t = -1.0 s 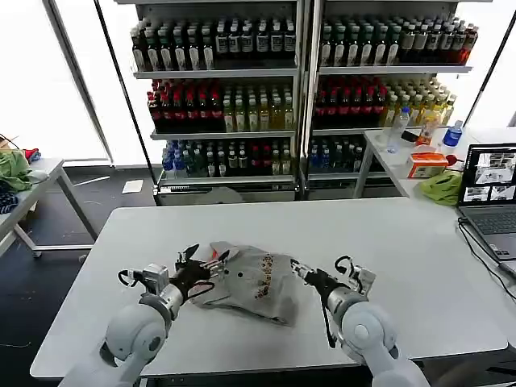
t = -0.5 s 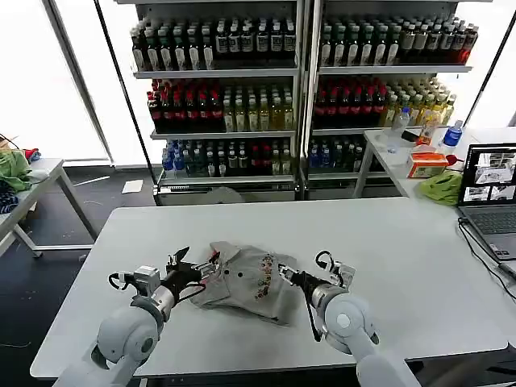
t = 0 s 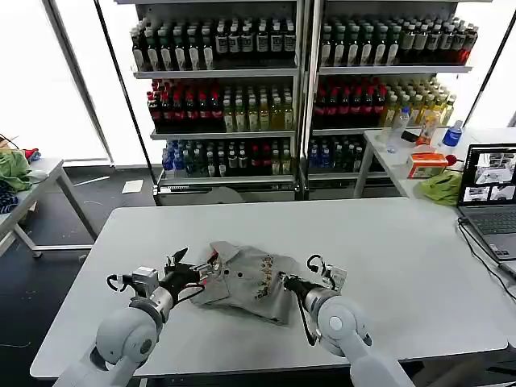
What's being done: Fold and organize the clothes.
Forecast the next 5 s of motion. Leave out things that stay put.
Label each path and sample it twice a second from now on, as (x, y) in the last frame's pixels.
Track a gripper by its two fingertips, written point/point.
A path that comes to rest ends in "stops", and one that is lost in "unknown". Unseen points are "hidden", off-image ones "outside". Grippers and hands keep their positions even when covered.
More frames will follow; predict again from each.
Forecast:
folded gray shirt: (246, 282) (264, 273) (282, 264) (291, 260) stops
robot's left gripper: (190, 248)/(216, 252) (188, 247)/(214, 250) (188, 248)/(214, 251) (189, 250)/(216, 252) (190, 255)/(217, 257) (186, 259)/(213, 260) (183, 265)/(210, 266) (183, 266)/(210, 267) (181, 268)/(209, 269) stops
robot's right gripper: (284, 276)/(284, 276) (293, 268)/(293, 268) (316, 253)/(316, 253) (318, 241)/(341, 242) (326, 234)/(350, 232) (329, 253)/(354, 244) (338, 268)/(363, 257) (336, 273)/(360, 263) (335, 270)/(360, 259) (313, 263)/(337, 252) (301, 281)/(324, 269)

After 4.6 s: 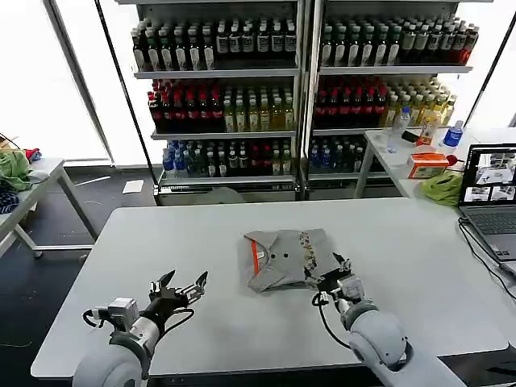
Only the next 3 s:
robot's left gripper: (177, 270)/(205, 270) (179, 271)/(207, 272) (176, 273)/(204, 273) (171, 268)/(199, 268) (159, 256)/(189, 255) (159, 251)/(189, 250) (159, 249)/(189, 250)
robot's right gripper: (308, 267)/(333, 255) (300, 283)/(324, 271) (300, 285)/(324, 275) (314, 263)/(340, 255) (360, 237)/(390, 236) (390, 235)/(422, 236) (398, 237)/(431, 239)

